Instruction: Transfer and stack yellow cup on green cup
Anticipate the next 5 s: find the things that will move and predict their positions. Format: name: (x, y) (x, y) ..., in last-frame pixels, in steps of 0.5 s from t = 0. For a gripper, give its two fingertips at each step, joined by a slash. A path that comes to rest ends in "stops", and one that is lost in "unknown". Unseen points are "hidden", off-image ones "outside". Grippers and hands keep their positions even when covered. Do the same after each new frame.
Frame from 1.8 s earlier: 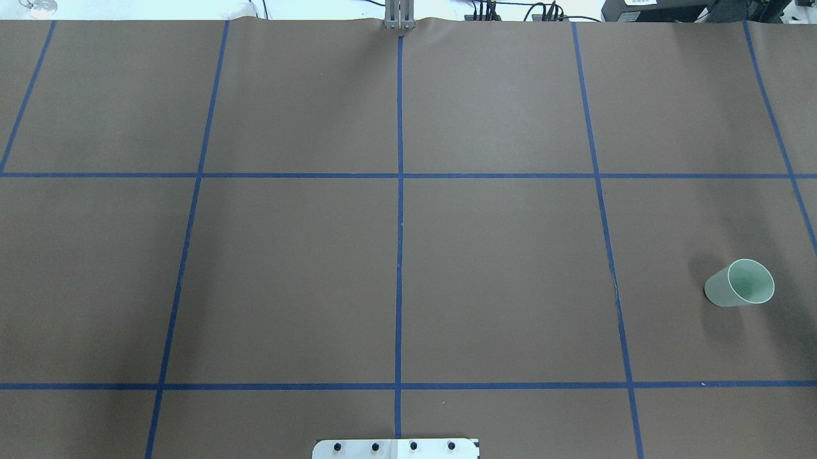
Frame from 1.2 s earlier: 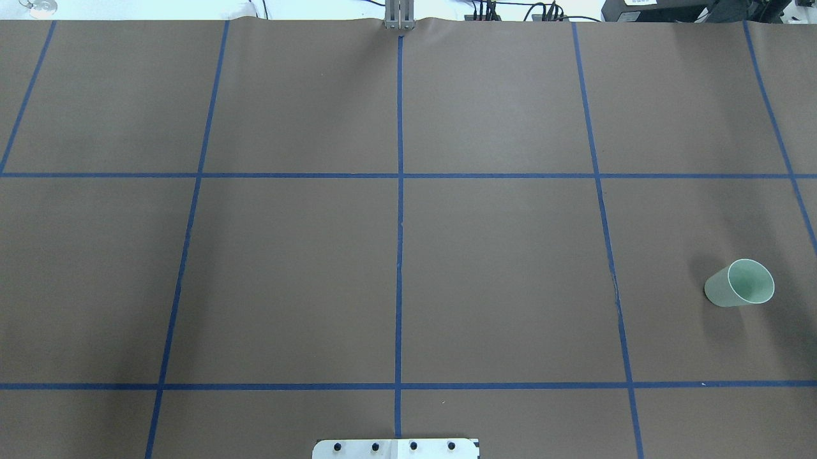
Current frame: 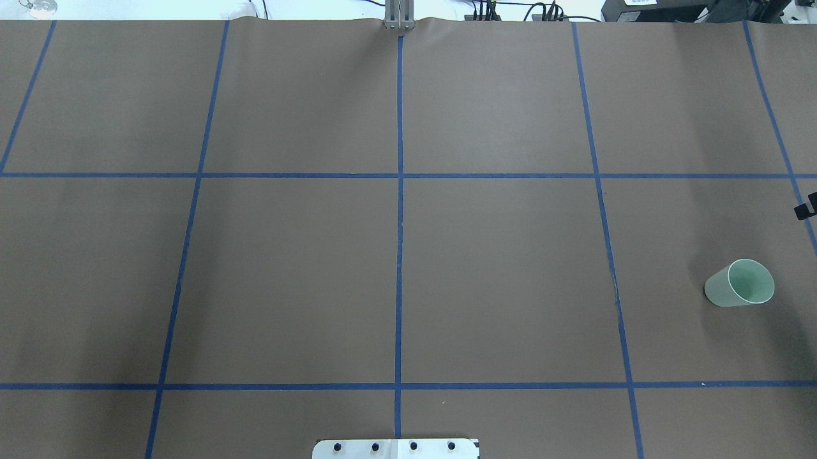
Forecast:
robot's right gripper: (798, 214)/outside (800, 215)/outside (801, 215)/outside (797, 216)/outside (791, 218)/outside (781, 222)/outside (779, 217)/outside stops

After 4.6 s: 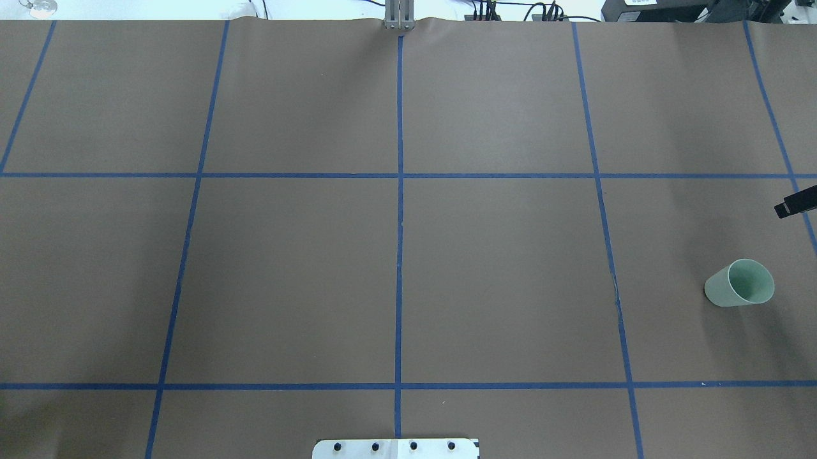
yellow cup: hidden hidden hidden hidden hidden hidden hidden (149, 144) (296, 151) (370, 156) (421, 160)
robot's left gripper: outside outside outside outside outside outside outside (109, 171)/(147, 162) (284, 159)/(317, 167) (383, 171)/(414, 185) (438, 176)/(466, 197)
robot's right gripper: (779, 212)/outside (779, 211)/outside (778, 209)/outside (776, 206)/outside (778, 208)/outside (768, 201)/(814, 191) (756, 189)/(802, 178) (749, 181)/(794, 170) (739, 170)/(783, 159) (724, 159)/(765, 148) (651, 138)/(694, 136)

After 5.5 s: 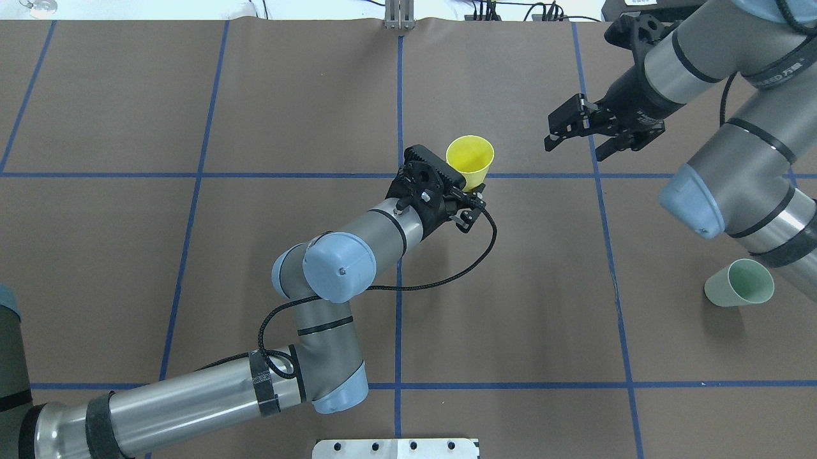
yellow cup: (468, 163) (462, 167) (455, 177) (454, 184) (455, 188) (457, 196) (460, 202) (461, 206) (460, 212) (456, 212) (461, 206)
robot's left gripper: (453, 166)/(483, 188) (450, 170)/(480, 191) (441, 181)/(470, 203) (444, 183)/(474, 206) (446, 189)/(475, 214) (448, 192)/(475, 219) (449, 197)/(476, 223) (449, 200)/(477, 227) (451, 205)/(478, 232) (451, 205)/(479, 232) (445, 200)/(482, 238)
robot's right gripper: (551, 147)/(597, 156) (520, 151)/(567, 163) (500, 157)/(548, 167) (483, 166)/(532, 177) (476, 176)/(525, 186) (470, 190)/(518, 199) (467, 196)/(505, 201) (463, 196)/(493, 200) (463, 197)/(484, 199) (467, 198)/(478, 199) (481, 184)/(486, 185)

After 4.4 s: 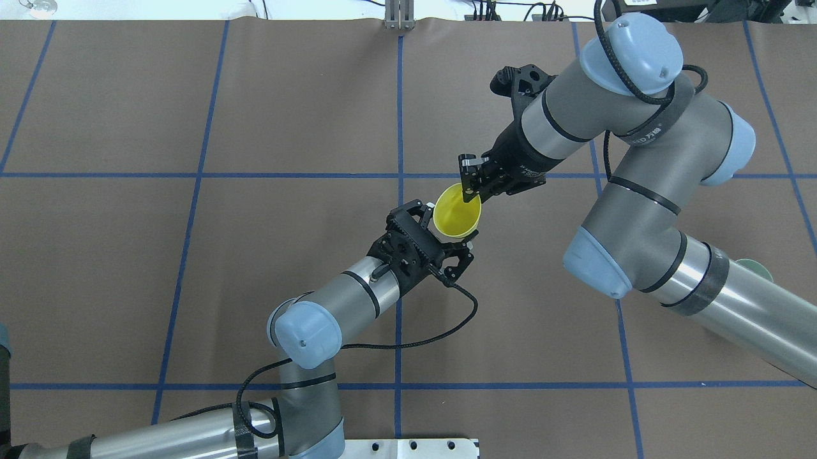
yellow cup: (456, 212) (457, 212) (481, 180) (542, 150) (642, 152) (731, 181) (763, 199) (777, 213) (771, 229) (776, 250) (780, 268)
robot's left gripper: (451, 205)/(478, 232) (448, 202)/(482, 236) (445, 199)/(483, 237) (447, 194)/(486, 233) (412, 154)/(453, 186) (351, 120)/(393, 136) (301, 90)/(341, 95) (261, 82)/(302, 85) (255, 81)/(296, 84) stops
robot's right gripper: (466, 198)/(479, 199) (472, 193)/(481, 194) (502, 164)/(504, 165) (562, 138)/(564, 139) (677, 143)/(679, 143) (772, 174)/(775, 175) (813, 194)/(815, 194) (810, 207)/(812, 207) (803, 239)/(805, 238) (812, 253)/(814, 253) (810, 256)/(812, 256)

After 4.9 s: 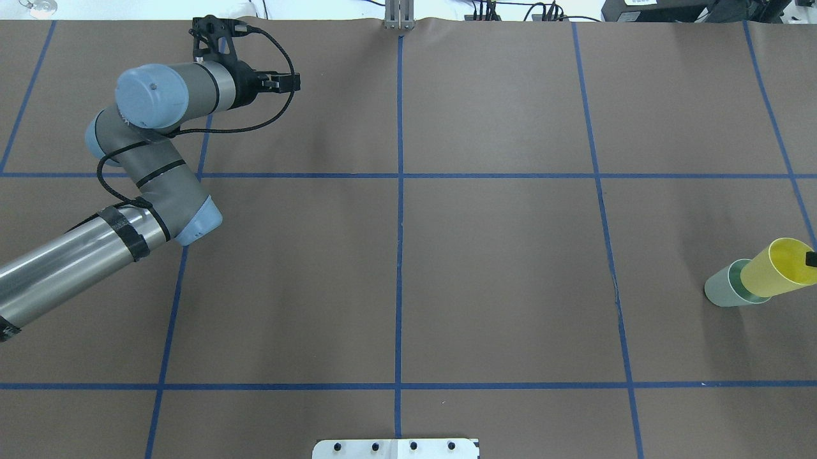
yellow cup: (780, 268) (778, 269) (774, 271) (760, 276) (749, 280) stops
robot's left gripper: (254, 81)/(295, 84) (254, 81)/(295, 84) (254, 81)/(295, 85) (252, 83)/(293, 87) (250, 84)/(290, 88) (213, 74)/(254, 78) (128, 30)/(173, 40) (32, 14)/(84, 25) outside outside outside
robot's right gripper: (810, 256)/(812, 256) (808, 257)/(809, 256) (804, 258)/(806, 258) (800, 260)/(803, 260) (782, 262)/outside (752, 237)/(794, 235) (740, 181)/(785, 181) (773, 126)/outside (798, 112)/outside outside outside

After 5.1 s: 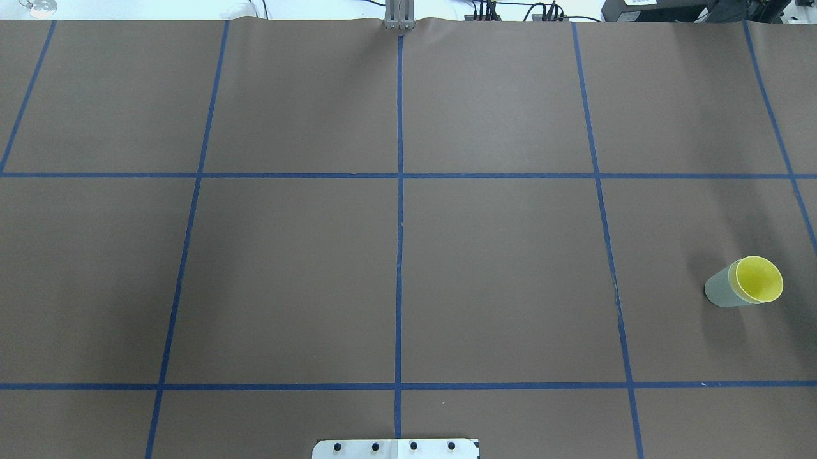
robot's right gripper: outside (812, 136)/outside outside outside outside outside outside stops

